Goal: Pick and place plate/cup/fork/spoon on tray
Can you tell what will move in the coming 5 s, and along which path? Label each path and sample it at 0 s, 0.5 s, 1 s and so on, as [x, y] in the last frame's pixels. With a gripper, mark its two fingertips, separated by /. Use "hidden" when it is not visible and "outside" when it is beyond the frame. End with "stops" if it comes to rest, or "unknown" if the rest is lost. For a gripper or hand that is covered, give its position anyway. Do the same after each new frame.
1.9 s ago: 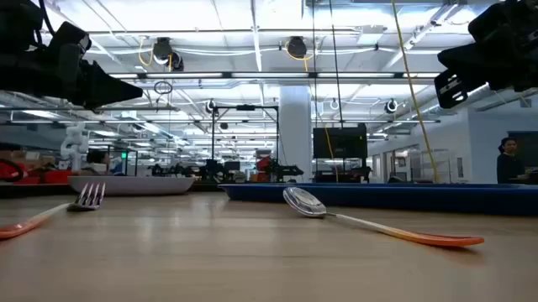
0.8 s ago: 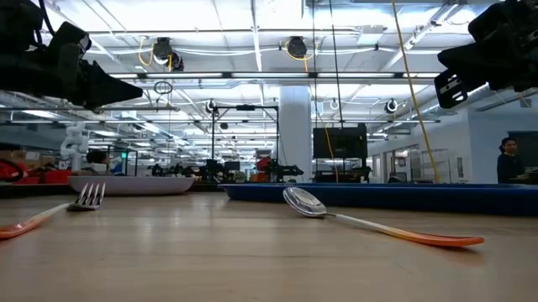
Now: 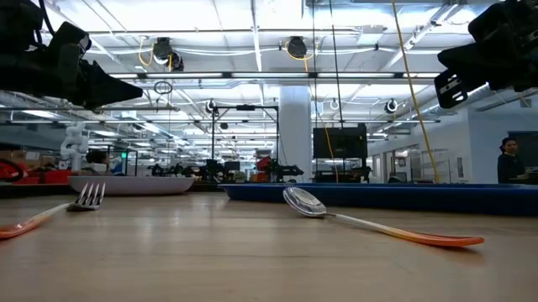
robot's left gripper: [143, 93]/[143, 92] [143, 93]/[143, 92] [143, 86]/[143, 85] [143, 71]/[143, 69] [141, 67]/[140, 66] [178, 37]/[179, 35] outside [190, 32]/[191, 31] [175, 75]/[175, 74] [163, 138]/[163, 138] [138, 169]/[140, 173]
robot's right gripper: [444, 55]/[444, 55] [444, 55]/[444, 55] [444, 55]/[444, 55] [444, 55]/[444, 55] [445, 20]/[445, 20] outside outside [379, 15]/[377, 23] [357, 76]/[354, 80] stops

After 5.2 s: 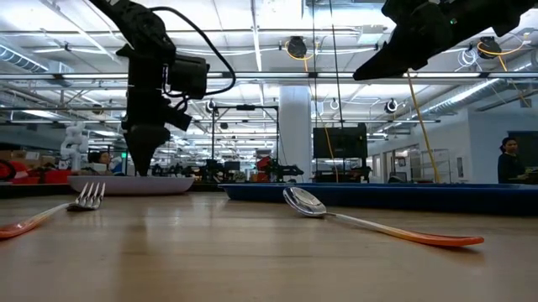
pale lavender plate: [131, 185] [131, 185] [133, 183] [203, 138] [250, 126] [325, 139] [351, 160] [354, 175] [356, 183] stops
robot's left gripper: [140, 170]/[143, 176] [146, 186]/[150, 195] [148, 186]/[148, 186] [208, 129]/[208, 129] [247, 119]/[247, 119] [319, 127]/[319, 127] [337, 166]/[336, 167] [344, 159]/[343, 163] [279, 164]/[274, 171] [239, 168]/[234, 171] [256, 167]/[245, 171]
robot's right gripper: [357, 73]/[355, 76] [358, 76]/[356, 79] [358, 76]/[356, 80] [364, 59]/[366, 62] [406, 33]/[409, 39] [409, 37]/[412, 42] [409, 38]/[412, 43] [410, 40]/[413, 45] [410, 43]/[413, 48] [412, 49]/[414, 54] [413, 52]/[415, 57]

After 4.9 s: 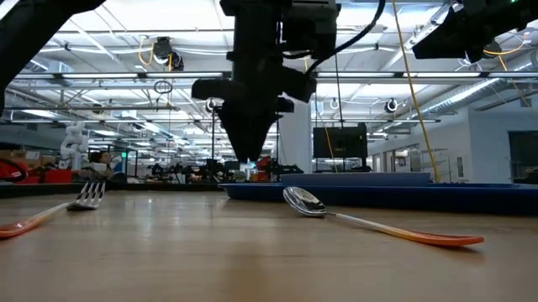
pale lavender plate: [356, 183] [356, 183] [322, 183] [289, 184] [285, 178] [287, 171] [290, 164] [290, 174] [289, 183] stops
blue tray: [382, 197] [382, 197] [344, 196] [306, 194] [299, 189] [300, 183] [301, 177] [303, 186] [306, 195] stops
orange-handled spoon: [378, 224] [378, 224] [378, 224] [378, 224] [383, 225] [389, 226] [394, 227] stops
orange-handled fork: [50, 212] [50, 212] [50, 212] [50, 212] [46, 212] [42, 212] stops
robot's left gripper: [253, 162]/[242, 164] [260, 183]/[251, 188] [244, 199]/[241, 202] [196, 200]/[193, 203] [171, 207]/[166, 212] [155, 211]/[149, 216] [189, 146]/[186, 148] [247, 127]/[246, 129] [270, 182]/[270, 184] [209, 211]/[206, 212] [187, 169]/[183, 168]
robot's right gripper: [413, 52]/[415, 57] [413, 52]/[415, 57] [413, 53]/[416, 58] [411, 45]/[413, 50] [407, 29]/[409, 34] [407, 28]/[409, 33] [407, 28]/[409, 33] [407, 29]/[409, 34] [408, 32]/[410, 37] stops

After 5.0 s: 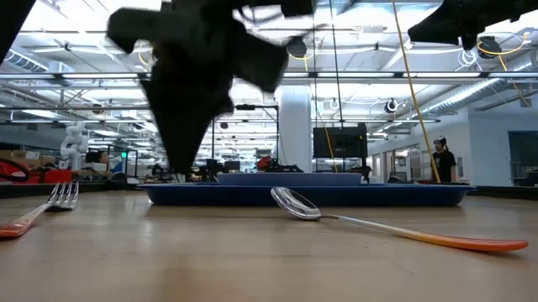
pale lavender plate: [289, 183] [289, 183] [280, 183] [270, 183] [262, 183] [264, 183] [270, 183] [283, 183] stops
blue tray: [306, 195] [306, 195] [294, 196] [283, 197] [273, 198] stops
robot's left gripper: [187, 169]/[183, 168] [232, 140]/[232, 142] [177, 202]/[175, 205] [135, 208]/[131, 211] [151, 171]/[149, 173] [161, 157]/[160, 159] [181, 178]/[181, 180] [192, 157]/[191, 159] [272, 62]/[274, 62] [277, 40]/[278, 37] [272, 33]/[272, 29]
robot's right gripper: [408, 34]/[410, 39] [408, 35]/[410, 40] [408, 36]/[410, 41] [408, 34]/[410, 39] [408, 33]/[410, 38] [408, 33]/[410, 39] [408, 33]/[410, 39] [408, 37]/[411, 42] [399, 43]/[396, 51] [534, 41]/[522, 55] outside

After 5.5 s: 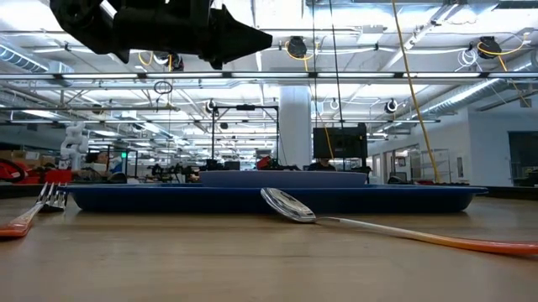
teal cup: hidden hidden hidden hidden hidden [365, 122] [347, 133] [348, 147] [346, 145] [349, 159] [351, 165]
robot's left gripper: [271, 41]/[272, 38] [271, 43]/[272, 40] [271, 47]/[272, 44] [271, 49]/[271, 46] [270, 51]/[271, 48] [270, 56]/[271, 53] [268, 64]/[270, 62] [268, 68]/[269, 65] stops
robot's right gripper: outside outside outside outside [414, 84]/[414, 84] [371, 113]/[371, 113] [361, 126]/[361, 126] [361, 138]/[361, 138] [360, 138]/[360, 138] [363, 152]/[363, 152] [363, 158]/[366, 159]

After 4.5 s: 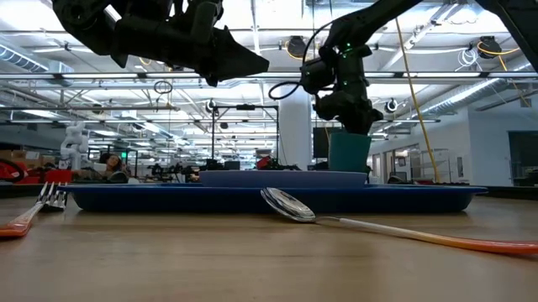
pale lavender plate: [283, 183] [283, 183] [283, 183] [283, 183] [283, 183] [283, 183] [283, 183] [289, 183] [294, 183] stops
robot's left gripper: [268, 67]/[269, 64] [268, 69]/[269, 66] [267, 71]/[268, 68] [265, 80]/[266, 79] [262, 88]/[263, 87] [261, 92]/[262, 91] stops
robot's right gripper: [363, 152]/[363, 152] [363, 158]/[366, 159] [358, 129]/[364, 132] [345, 72]/[348, 85] [384, 102]/[375, 112] [360, 126]/[346, 128] [352, 168]/[339, 169] [358, 174]/[343, 177] [356, 159]/[340, 164] [342, 48]/[337, 56] [376, 70]/[383, 69]

